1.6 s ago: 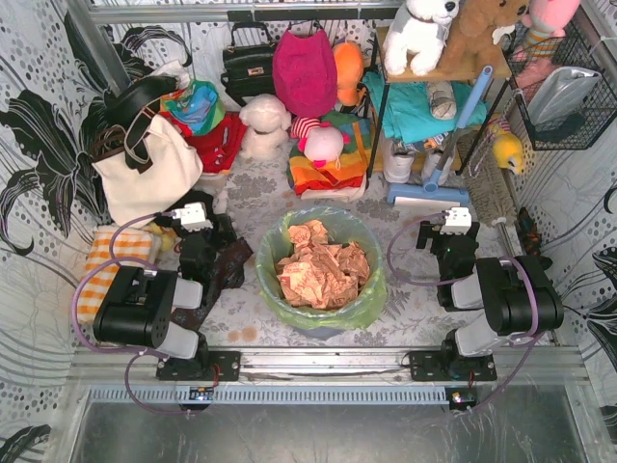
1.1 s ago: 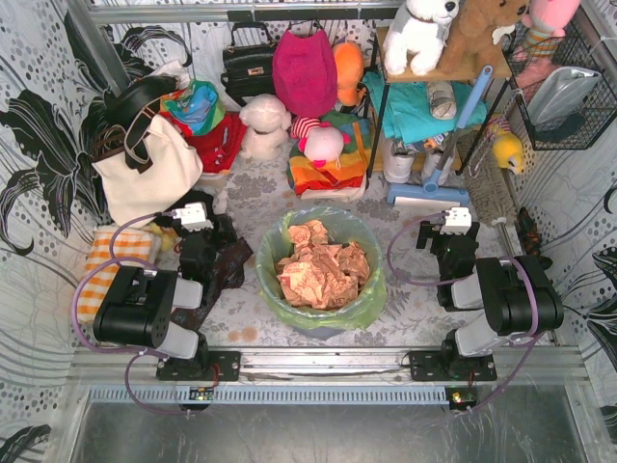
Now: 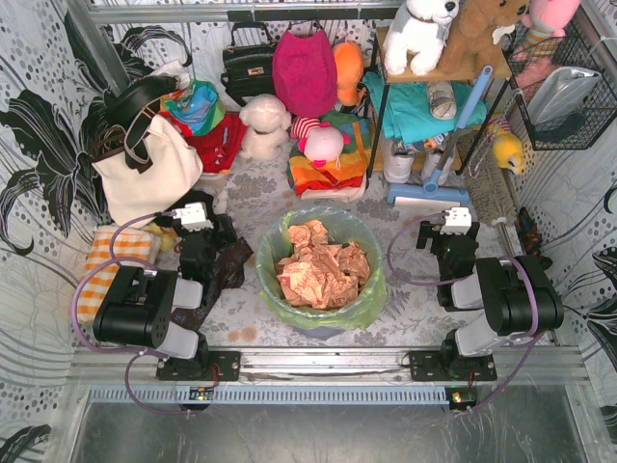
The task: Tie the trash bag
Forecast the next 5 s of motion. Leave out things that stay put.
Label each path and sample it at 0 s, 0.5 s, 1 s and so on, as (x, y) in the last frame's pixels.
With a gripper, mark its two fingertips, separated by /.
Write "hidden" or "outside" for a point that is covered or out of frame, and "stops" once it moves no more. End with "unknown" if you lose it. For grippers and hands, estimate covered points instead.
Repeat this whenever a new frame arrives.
robot's left gripper: (197, 221)/(228, 216) (197, 221)/(228, 216) (197, 221)/(228, 216) (182, 202)/(212, 187) (195, 204)/(225, 191) (217, 219)/(249, 209) (234, 226)/(266, 220) (240, 231)/(267, 227) (252, 235)/(266, 234) (260, 240)/(269, 240) (265, 241)/(267, 241)
robot's right gripper: (425, 222)/(458, 222) (426, 222)/(459, 223) (429, 220)/(461, 222) (432, 193)/(467, 197) (430, 202)/(464, 210) (423, 225)/(451, 235) (401, 230)/(424, 238) (365, 238)/(391, 240) (368, 240)/(392, 241) (362, 246)/(379, 247) (367, 253)/(372, 253)

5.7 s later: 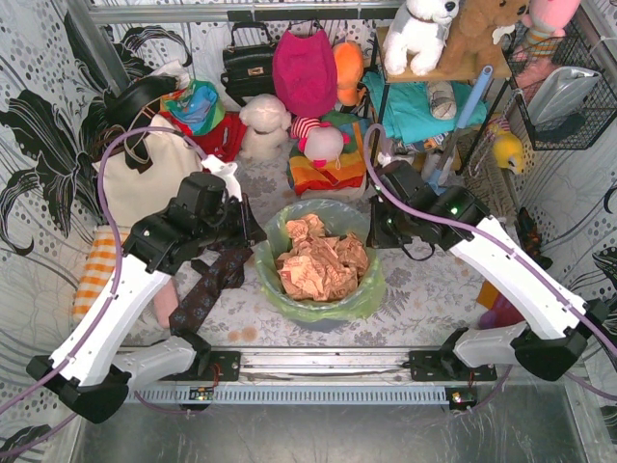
green trash bag: (319, 261) (322, 245) (322, 233) stops
blue plastic bin: (319, 265) (321, 249) (322, 239) stops
crumpled brown paper: (321, 259) (323, 244) (324, 232) stops
robot's left gripper: (264, 237)/(266, 237) (268, 229)/(270, 229) (263, 228)/(278, 227) (241, 215)/(261, 213) (230, 237)/(249, 229) (240, 254)/(257, 245) (254, 262)/(271, 252) (265, 265)/(278, 256) (269, 266)/(280, 259) (273, 263)/(277, 260) (275, 261)/(275, 261)
robot's right gripper: (369, 242)/(369, 242) (368, 213)/(368, 213) (360, 198)/(371, 197) (361, 176)/(381, 175) (381, 186)/(403, 186) (380, 209)/(400, 209) (378, 216)/(398, 216) (379, 220)/(399, 220) (377, 221)/(397, 222) (377, 222)/(396, 223) (382, 224)/(401, 226)

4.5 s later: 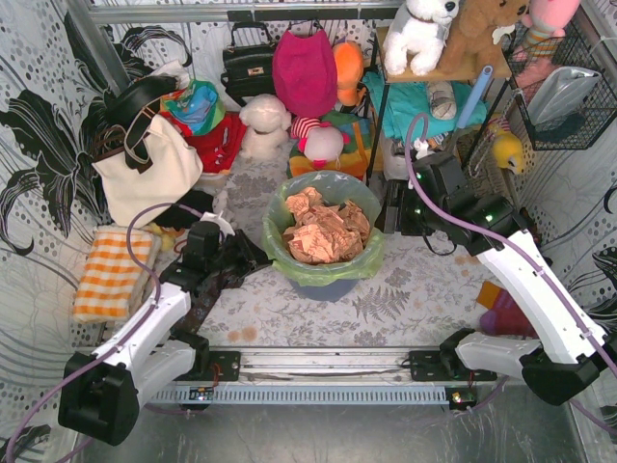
robot's left gripper: (273, 262)/(277, 260) (274, 261)/(274, 261) (269, 256)/(269, 256) (268, 257)/(268, 257) (268, 253)/(268, 253) (267, 249)/(267, 249) (257, 235)/(257, 235) (251, 229)/(255, 228) (256, 260)/(275, 248) (264, 260)/(280, 250) (273, 260)/(279, 256)
robot's right gripper: (377, 222)/(396, 223) (382, 224)/(402, 226) (387, 244)/(406, 248) (375, 252)/(393, 257) (372, 257)/(385, 262) (380, 260)/(380, 260) (386, 238)/(386, 238) (390, 231)/(390, 231) (387, 240)/(387, 240) (385, 243)/(385, 243) (384, 246)/(384, 246)

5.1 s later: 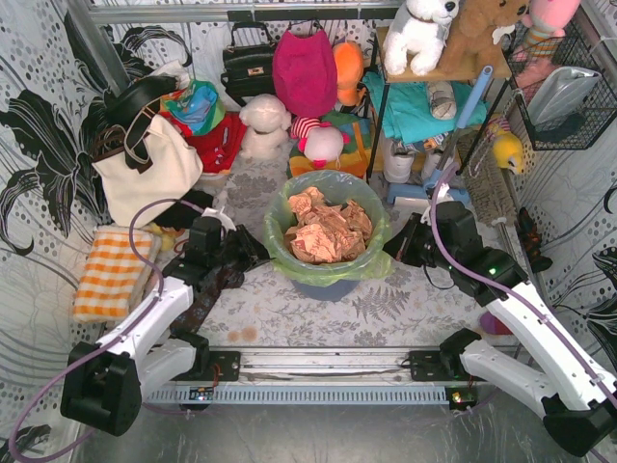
green trash bag: (328, 229) (328, 229) (325, 229) (323, 229) (324, 230) (324, 230) (324, 229) (325, 229) (324, 227) (319, 227) (315, 225)
blue plastic bin: (325, 236) (325, 236) (324, 238) (324, 241) (324, 241) (324, 241) (324, 241) (324, 241) (324, 241) (322, 244) (317, 250)
crumpled brown paper: (328, 227) (328, 227) (327, 229) (326, 231) (326, 231) (326, 231) (326, 231) (326, 231) (326, 231) (323, 236) (317, 246)
robot's left gripper: (275, 258)/(278, 255) (269, 250)/(269, 250) (257, 235)/(257, 235) (250, 225)/(250, 225) (253, 220)/(253, 220) (255, 222)/(255, 222) (256, 214)/(256, 214) (262, 206)/(262, 206) (271, 192)/(271, 192) (275, 165)/(275, 165) (277, 145)/(277, 145)
robot's right gripper: (383, 246)/(383, 246) (384, 245)/(384, 245) (387, 237)/(387, 237) (393, 230)/(393, 230) (383, 216)/(383, 216) (390, 238)/(401, 242) (388, 239)/(388, 239) (381, 213)/(381, 213) (359, 195)/(359, 195) (357, 169)/(357, 169) (363, 148)/(363, 148)

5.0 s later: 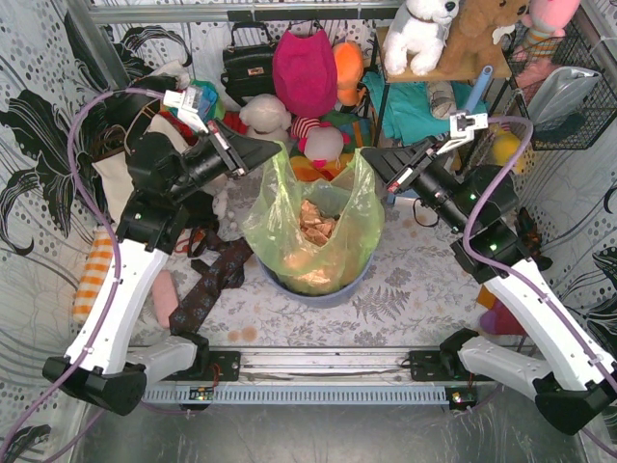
green trash bag: (315, 225) (324, 213) (324, 211) stops
blue plastic bin: (316, 251) (324, 241) stops
crumpled brown paper: (316, 247) (325, 232) stops
robot's left gripper: (278, 145)/(278, 145) (291, 140)/(291, 140) (296, 126)/(296, 126) (293, 110)/(293, 110) (271, 154)/(271, 154) (252, 153)/(252, 153) (244, 139)/(244, 139) (243, 151)/(253, 152) (249, 172)/(264, 170) (266, 147)/(269, 149) (267, 148)/(260, 162)
robot's right gripper: (363, 148)/(363, 148) (363, 145)/(363, 145) (352, 137)/(352, 137) (355, 128)/(355, 128) (377, 161)/(377, 161) (393, 162)/(393, 162) (402, 153)/(402, 153) (390, 161)/(401, 156) (391, 168)/(404, 162) (390, 164)/(404, 158) (383, 122)/(395, 113)

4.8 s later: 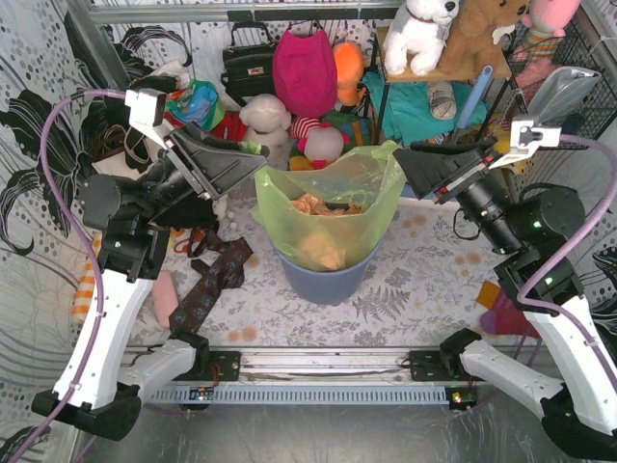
robot's left gripper: (264, 146)/(262, 154) (272, 149)/(263, 162) (271, 151)/(259, 166) (271, 153)/(260, 167) (262, 151)/(266, 160) (248, 145)/(251, 159) (265, 144)/(265, 149) (270, 142)/(265, 148) (277, 146)/(267, 151) (277, 142)/(259, 152) (280, 146)/(267, 154)
robot's right gripper: (397, 149)/(411, 143) (318, 141)/(327, 134) (263, 160)/(272, 150) (254, 147)/(260, 142) (263, 142)/(263, 142) (273, 136)/(273, 136) (272, 137)/(272, 137) (258, 145)/(260, 143) (258, 163)/(269, 151) (279, 157)/(287, 150) (273, 161)/(273, 161)

